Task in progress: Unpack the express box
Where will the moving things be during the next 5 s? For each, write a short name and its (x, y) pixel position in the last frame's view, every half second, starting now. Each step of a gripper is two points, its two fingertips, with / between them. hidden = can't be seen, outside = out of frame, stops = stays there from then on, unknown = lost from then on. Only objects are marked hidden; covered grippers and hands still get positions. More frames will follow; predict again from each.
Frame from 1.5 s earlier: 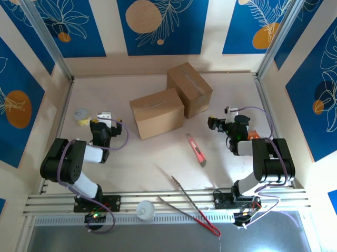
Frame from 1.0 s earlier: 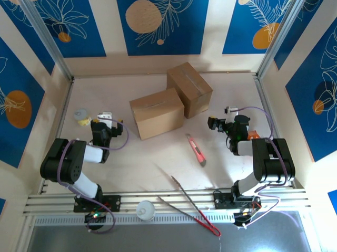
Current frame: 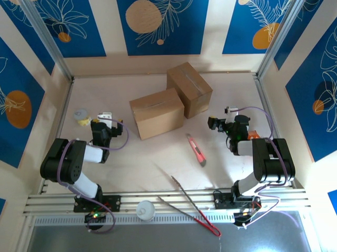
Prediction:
taped cardboard box: (157, 113) (157, 113) (157, 113) (157, 113) (157, 113) (157, 113) (157, 114) (155, 119) (154, 123) stops
robot's left gripper: (99, 120)/(117, 120) (99, 120)/(117, 120) (99, 120)/(117, 120) (87, 108)/(107, 104) (103, 125)/(120, 117) (117, 126)/(132, 117) (130, 121)/(141, 113) (132, 118)/(142, 112) (131, 113)/(145, 105) (120, 102)/(135, 97) (123, 136)/(130, 133)
robot's right gripper: (212, 117)/(228, 116) (212, 117)/(228, 116) (212, 117)/(228, 116) (219, 99)/(237, 101) (187, 113)/(202, 112) (174, 104)/(186, 104) (172, 103)/(183, 103) (170, 116)/(181, 117) (165, 131)/(178, 134) (177, 116)/(194, 119) (168, 103)/(181, 101)

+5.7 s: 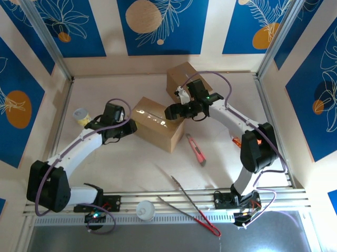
pink utility knife: (196, 151) (196, 151) (196, 151) (196, 151) (196, 151) (197, 151) (198, 150) (201, 145) (197, 134) (189, 130) (189, 125)
robot's left gripper: (128, 131)/(135, 128) (127, 129)/(134, 126) (124, 128)/(133, 125) (113, 124)/(131, 118) (110, 128)/(128, 122) (110, 128)/(127, 122) (110, 127)/(127, 122) (131, 121)/(145, 120) (177, 121)/(191, 123) (186, 122)/(194, 122) (192, 119)/(193, 119)
robot's right gripper: (166, 116)/(178, 114) (167, 115)/(180, 115) (177, 112)/(192, 113) (191, 142)/(209, 141) (193, 152)/(209, 152) (193, 154)/(205, 154) (197, 154)/(203, 155) (201, 148)/(207, 148) (196, 141)/(201, 140) (190, 136)/(194, 135) (186, 134)/(193, 132)

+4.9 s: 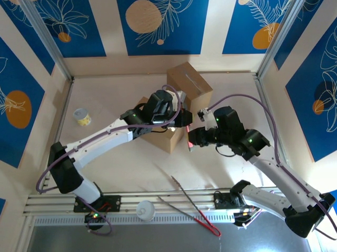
pink utility knife: (189, 129) (192, 109) (198, 101) (200, 98) (200, 98) (201, 98) (195, 97) (176, 96) (163, 100) (162, 102) (160, 105)
robot's left gripper: (192, 119)/(193, 119) (196, 98)/(197, 98) (205, 83)/(206, 83) (205, 84)/(206, 84) (205, 84)/(205, 84) (204, 85)/(206, 85) (153, 79)/(161, 79) (123, 111)/(131, 109) (124, 123)/(124, 123) (128, 123)/(128, 123) (131, 119)/(131, 119)
robot's right gripper: (188, 135)/(192, 134) (201, 115)/(208, 113) (199, 110)/(199, 102) (196, 101)/(196, 97) (196, 98)/(196, 96) (196, 98)/(196, 97) (198, 92)/(199, 91) (173, 95)/(176, 93) (161, 101)/(163, 98) (159, 104)/(161, 101) (159, 107)/(161, 105)

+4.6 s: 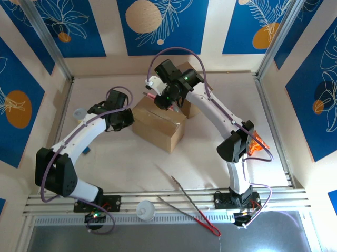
pink utility knife: (162, 102) (159, 106) (156, 111) (157, 111) (157, 111) (157, 111) (157, 111) (156, 111) (156, 111) (159, 112) (161, 114)
robot's left gripper: (129, 122)/(129, 122) (131, 118)/(131, 118) (127, 115)/(132, 113) (131, 116)/(136, 113) (129, 113)/(134, 110) stops
robot's right gripper: (159, 104)/(161, 102) (158, 108)/(160, 106) (155, 113)/(157, 110) (153, 112)/(155, 110) (153, 112)/(155, 110) (154, 112)/(156, 109) (154, 111)/(156, 109) (155, 111)/(157, 109) (155, 113)/(157, 110) (156, 113)/(158, 111) (159, 116)/(161, 114)

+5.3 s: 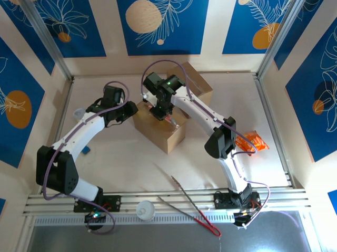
taped cardboard box: (159, 124) (159, 124) (160, 124) (160, 125) (160, 125) (160, 125) (160, 125) (159, 125) (155, 126) (151, 129) (152, 129)
pink utility knife: (163, 114) (169, 120) (175, 126) (183, 133) (193, 143) (204, 152) (207, 145) (191, 143) (186, 134) (184, 125) (187, 125)
robot's left gripper: (130, 113)/(135, 110) (131, 114)/(135, 110) (131, 113)/(136, 110) (132, 113)/(136, 110) (134, 113)/(138, 110) (134, 111)/(138, 108) (126, 82)/(128, 81) (131, 99)/(133, 98) (129, 112)/(131, 111) (122, 127)/(125, 125) (119, 128)/(125, 125)
robot's right gripper: (160, 118)/(162, 115) (163, 120)/(165, 118) (172, 128)/(174, 126) (183, 138)/(186, 135) (189, 146)/(192, 145) (201, 153)/(204, 151) (205, 144)/(208, 144) (190, 142)/(193, 142) (185, 132)/(189, 132) (183, 124)/(186, 124) (184, 124)/(187, 124)

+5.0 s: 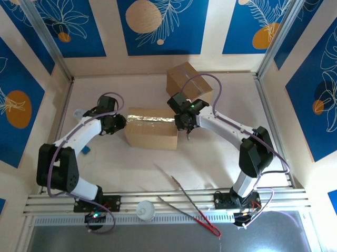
taped cardboard box: (152, 129) (154, 129) (156, 129) stops
pink utility knife: (187, 125) (189, 135) (190, 130) (191, 125) (186, 121) (186, 113) (189, 109) (182, 110) (181, 108) (182, 106) (182, 103)
robot's left gripper: (119, 128)/(125, 125) (124, 121)/(130, 117) (118, 118)/(132, 112) (121, 96)/(134, 93) (173, 107)/(181, 109) (180, 101)/(184, 103) (181, 102)/(185, 106) (185, 98)/(186, 99) (185, 96)/(186, 97) (186, 93)/(187, 93) (186, 90)/(187, 91)
robot's right gripper: (184, 125)/(187, 124) (186, 134)/(189, 134) (194, 129)/(197, 129) (191, 125)/(194, 124) (180, 124)/(182, 123) (179, 116)/(180, 115) (183, 112)/(183, 111) (176, 114)/(176, 113) (176, 111)/(176, 111) (181, 114)/(182, 113) (181, 109)/(180, 109)

